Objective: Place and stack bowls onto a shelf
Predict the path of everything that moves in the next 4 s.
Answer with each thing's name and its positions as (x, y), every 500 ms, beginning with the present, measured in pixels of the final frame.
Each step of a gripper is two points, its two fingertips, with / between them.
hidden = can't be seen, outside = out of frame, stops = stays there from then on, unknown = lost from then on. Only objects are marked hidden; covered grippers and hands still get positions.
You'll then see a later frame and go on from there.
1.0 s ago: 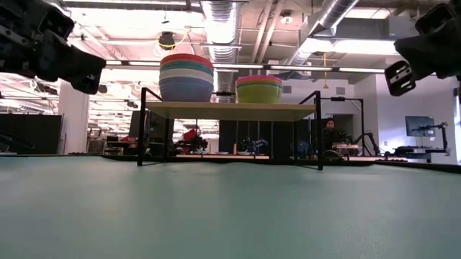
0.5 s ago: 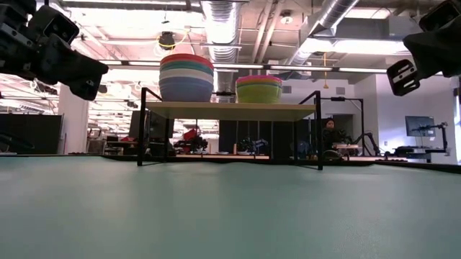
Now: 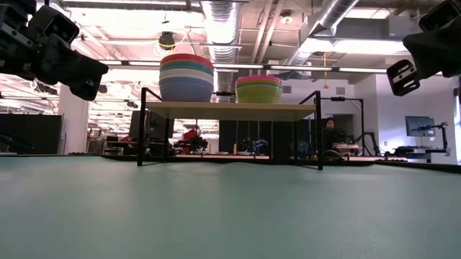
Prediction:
robot's left gripper: (104, 70)/(104, 70) (104, 60)/(104, 60) stops

